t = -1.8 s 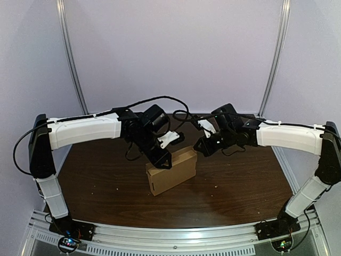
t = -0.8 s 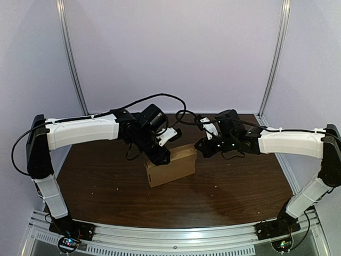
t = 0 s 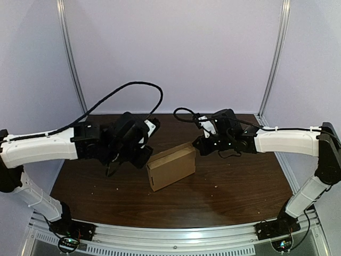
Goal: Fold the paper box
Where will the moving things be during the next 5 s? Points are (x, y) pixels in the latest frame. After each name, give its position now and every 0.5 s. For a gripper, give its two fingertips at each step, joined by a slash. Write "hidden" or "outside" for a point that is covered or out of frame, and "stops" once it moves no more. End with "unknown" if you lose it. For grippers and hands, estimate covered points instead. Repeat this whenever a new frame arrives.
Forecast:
brown cardboard box: (172, 166) (172, 166) (173, 166) (173, 166) (173, 166) (173, 166) (173, 166) (173, 166) (173, 165) (175, 162) (175, 157)
left gripper: (139, 169)/(142, 167) (143, 177)/(146, 174) (145, 176)/(149, 173) (148, 176)/(152, 174) (152, 177)/(156, 176) (153, 175)/(158, 174) (151, 175)/(156, 174) (152, 177)/(156, 176) (153, 176)/(157, 176) (153, 168)/(158, 168) (155, 158)/(160, 158)
right gripper: (192, 143)/(194, 147) (193, 144)/(196, 147) (194, 144)/(197, 147) (194, 144)/(196, 147) (194, 144)/(196, 147) (194, 144)/(196, 147) (194, 144)/(196, 147) (194, 144)/(196, 147) (195, 144)/(197, 147) (196, 142)/(199, 145) (198, 140)/(200, 144)

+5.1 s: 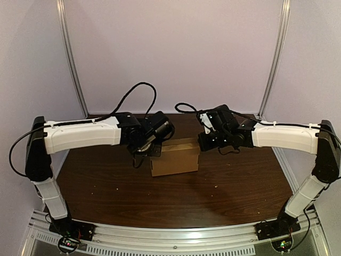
brown cardboard box: (175, 157) (176, 154) (177, 153) (177, 153) (178, 155) (180, 157) (180, 157) (179, 154) (180, 159) (183, 168) (184, 176)
left gripper: (155, 157)/(160, 156) (157, 148)/(162, 148) (157, 144)/(162, 143) (157, 142)/(163, 141) (159, 149)/(165, 148) (161, 154)/(166, 154) (161, 151)/(166, 151) (161, 141)/(166, 140) (160, 149)/(165, 148) (162, 160)/(167, 160) (164, 166)/(169, 166)
right gripper: (198, 140)/(200, 144) (200, 139)/(201, 143) (200, 139)/(202, 143) (200, 139)/(202, 143) (201, 140)/(203, 145) (203, 141)/(205, 146) (203, 141)/(205, 146) (203, 142)/(206, 146) (203, 143)/(205, 148) (204, 150)/(207, 155) (204, 158)/(207, 162)

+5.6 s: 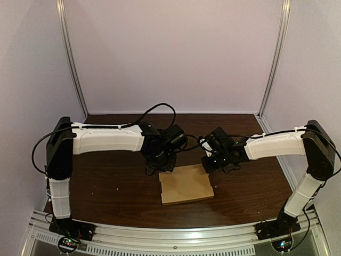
brown cardboard box: (186, 185) (186, 187) (186, 187) (186, 182) (185, 177) (184, 175) (184, 175) (184, 175) (184, 175) (182, 176) (175, 180)
left gripper: (167, 172)/(172, 172) (165, 170)/(170, 170) (175, 193)/(178, 194) (164, 187)/(168, 187) (153, 181)/(157, 180) (151, 159)/(155, 159) (153, 170)/(158, 169) (149, 174)/(154, 173) (143, 178)/(148, 178) (138, 182)/(143, 181) (136, 183)/(140, 183)
right gripper: (204, 166)/(207, 170) (206, 164)/(209, 167) (205, 149)/(207, 151) (203, 152)/(205, 153) (202, 155)/(203, 157) (204, 157)/(206, 159) (207, 162)/(209, 164) (207, 163)/(209, 165) (207, 164)/(209, 166) (203, 170)/(205, 171) (189, 184)/(192, 186)

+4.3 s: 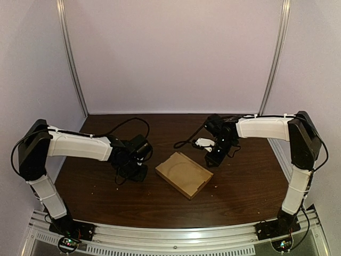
brown cardboard box: (184, 175) (177, 179) (175, 181) (175, 181) (176, 181) (175, 182) (175, 181) (173, 181) (174, 182) (175, 180) (176, 178)
left gripper: (139, 181)/(143, 181) (137, 183)/(141, 182) (138, 179)/(142, 178) (155, 168)/(160, 168) (158, 173)/(162, 173) (159, 174)/(163, 174) (158, 174)/(163, 173) (150, 178)/(155, 178) (150, 180)/(154, 179) (159, 180)/(163, 179) (164, 177)/(168, 175)
right gripper: (207, 165)/(209, 167) (194, 180)/(196, 181) (196, 172)/(199, 173) (192, 175)/(196, 176) (189, 176)/(197, 177) (187, 184)/(195, 181) (187, 186)/(194, 182) (186, 182)/(193, 179) (182, 180)/(193, 179) (182, 179)/(193, 179) (184, 187)/(196, 181)

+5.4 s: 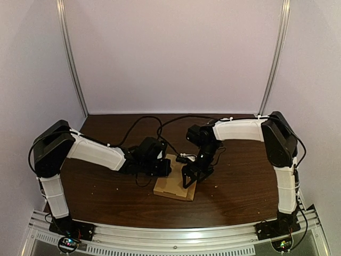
brown cardboard box: (176, 178) (181, 178) (179, 180) (179, 181) (179, 181) (181, 181) (183, 181) (186, 180) (187, 180) (188, 180) (191, 181)
left gripper: (166, 176)/(170, 174) (169, 176)/(174, 173) (167, 177)/(172, 175) (160, 174)/(164, 173) (160, 180)/(164, 178) (162, 184)/(166, 182) (165, 185)/(168, 183) (167, 186)/(171, 185) (169, 187)/(173, 185) (169, 187)/(173, 185) (172, 187)/(176, 185)
right gripper: (184, 188)/(197, 182) (199, 159)/(210, 156) (214, 151)/(225, 151) (207, 164)/(217, 166) (195, 173)/(206, 177) (190, 170)/(202, 176) (190, 167)/(202, 173) (190, 165)/(202, 171) (190, 165)/(202, 170) (186, 169)/(199, 169) (190, 173)/(203, 170)

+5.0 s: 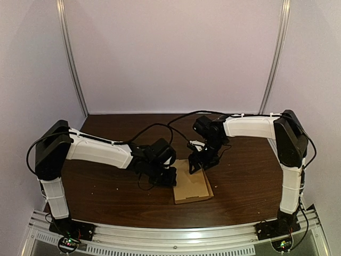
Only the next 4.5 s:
brown cardboard box: (191, 181) (192, 181) (192, 182) (191, 182) (190, 181) (183, 180) (177, 179) (175, 179) (177, 177) (180, 175)
left gripper: (172, 187)/(176, 185) (171, 182)/(175, 178) (175, 185)/(179, 181) (183, 195)/(187, 192) (184, 196)/(189, 193) (182, 194)/(187, 190) (178, 188)/(182, 183) (161, 191)/(165, 187) (158, 195)/(162, 192) (161, 190)/(164, 187)
right gripper: (190, 173)/(203, 170) (197, 167)/(210, 165) (204, 174)/(218, 173) (206, 193)/(219, 191) (196, 194)/(210, 189) (188, 189)/(203, 186) (189, 180)/(202, 176) (208, 173)/(212, 174) (204, 184)/(207, 185) (196, 192)/(198, 193)

